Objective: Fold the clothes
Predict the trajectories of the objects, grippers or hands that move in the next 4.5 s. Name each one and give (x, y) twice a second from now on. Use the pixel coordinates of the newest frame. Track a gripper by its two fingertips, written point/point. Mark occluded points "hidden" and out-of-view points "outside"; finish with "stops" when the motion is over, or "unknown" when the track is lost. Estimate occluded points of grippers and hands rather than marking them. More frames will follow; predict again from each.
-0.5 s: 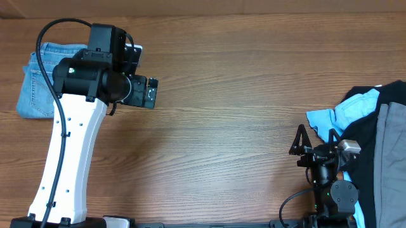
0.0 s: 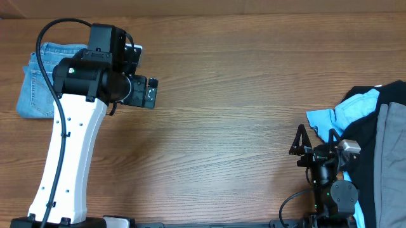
robot's left gripper: (116, 89)/(152, 94) (116, 89)/(152, 94) (116, 63)/(155, 71) (109, 112)/(149, 121) (122, 133)/(156, 140) stops

